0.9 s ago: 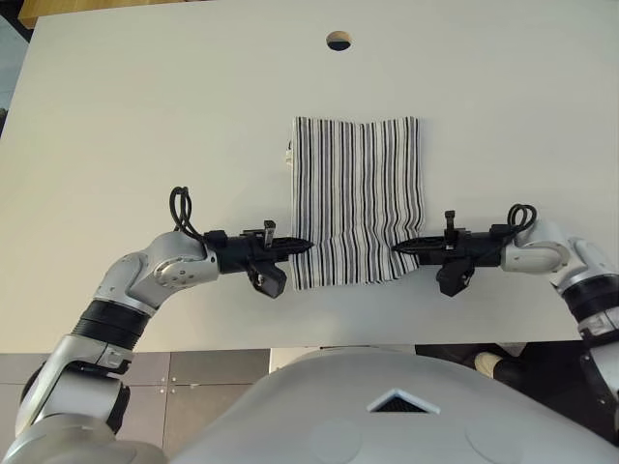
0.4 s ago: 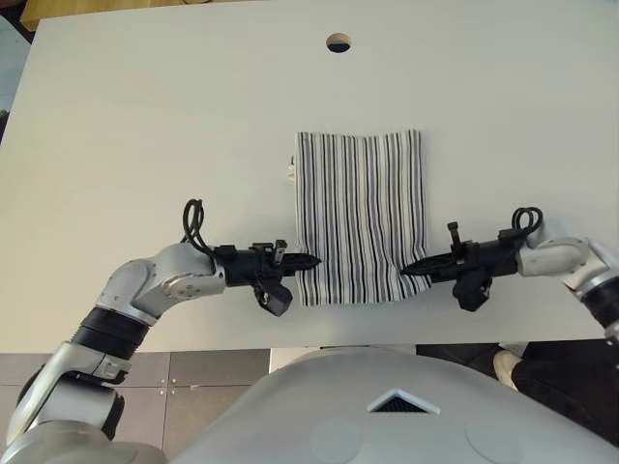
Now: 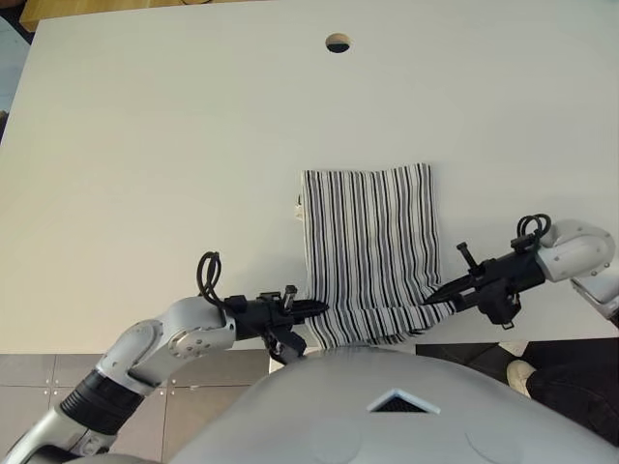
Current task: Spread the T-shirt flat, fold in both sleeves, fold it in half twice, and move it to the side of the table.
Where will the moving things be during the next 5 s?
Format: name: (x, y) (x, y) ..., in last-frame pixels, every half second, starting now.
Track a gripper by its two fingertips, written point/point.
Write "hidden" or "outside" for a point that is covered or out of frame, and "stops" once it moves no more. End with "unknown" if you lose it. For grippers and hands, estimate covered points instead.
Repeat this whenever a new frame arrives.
black and white striped T-shirt: (373, 257) (371, 221) (368, 195) (360, 183) (352, 171) (349, 166) (349, 166) (353, 157) (418, 141) (495, 141) (542, 150)
left gripper: (329, 306)/(326, 308) (339, 279)/(339, 283) (322, 204)/(323, 208) (285, 169)/(298, 176) (247, 133)/(272, 145) (155, 79)/(196, 94) (163, 59)/(209, 84) (169, 58)/(219, 87) (147, 74)/(203, 103) (151, 68)/(208, 99) (177, 49)/(230, 86)
right gripper: (424, 302)/(427, 306) (421, 210)/(427, 221) (416, 166)/(418, 181) (406, 126)/(400, 151) (397, 86)/(382, 120) (357, 83)/(348, 129) (347, 126)/(340, 167) (349, 132)/(339, 172) (421, 115)/(404, 153) (499, 113)/(476, 150) (543, 119)/(517, 159)

